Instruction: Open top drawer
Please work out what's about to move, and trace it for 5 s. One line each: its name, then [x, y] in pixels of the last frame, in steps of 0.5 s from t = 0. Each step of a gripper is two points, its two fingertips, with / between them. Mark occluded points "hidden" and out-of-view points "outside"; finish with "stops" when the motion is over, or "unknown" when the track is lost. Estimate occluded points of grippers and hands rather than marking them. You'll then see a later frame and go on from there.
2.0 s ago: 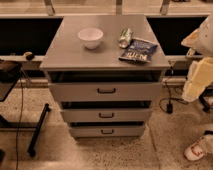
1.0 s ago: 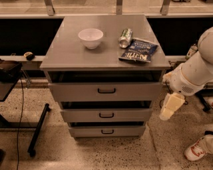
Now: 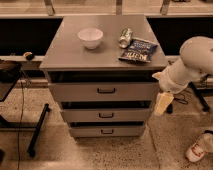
grey drawer with black handle: [106, 87] [106, 87] [106, 87] [106, 88] [106, 91] [106, 93] stops
white robot gripper with yellow fingers: [152, 76]/[157, 114] [146, 77]/[151, 112] [140, 79]/[146, 110] [136, 82]/[142, 107] [137, 88]/[140, 103] [137, 93]/[140, 101] [137, 88]/[142, 105] [136, 84]/[145, 111] [136, 86]/[146, 114] [136, 89]/[147, 118] [136, 92]/[147, 121]

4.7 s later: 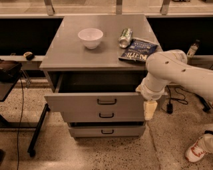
grey drawer with black handle: [106, 93] [106, 94] [106, 96] [106, 98] [106, 99] [106, 103] [106, 108] stops
white robot gripper with yellow fingers: [136, 90]/[148, 119] [136, 94]/[147, 120] [137, 99]/[146, 120] [137, 102]/[147, 123] [136, 104]/[149, 132] [139, 113]/[154, 148] [138, 117]/[155, 154] [132, 107]/[150, 143] [126, 97]/[142, 127] [133, 96]/[140, 109] [136, 100]/[139, 104]

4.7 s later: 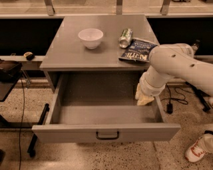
grey drawer with black handle: [106, 108] [106, 108] [106, 108] [106, 108] [106, 108] [106, 110] [106, 112] [106, 114] stops
white robot gripper with yellow fingers: [136, 98]/[139, 104] [137, 100]/[139, 104] [135, 106]/[137, 109] [133, 114]/[134, 117] [130, 122]/[132, 124] [131, 125]/[133, 128] [132, 129]/[134, 131] [134, 132]/[136, 134] [137, 131]/[139, 133] [140, 127]/[142, 130] [142, 122]/[144, 125]

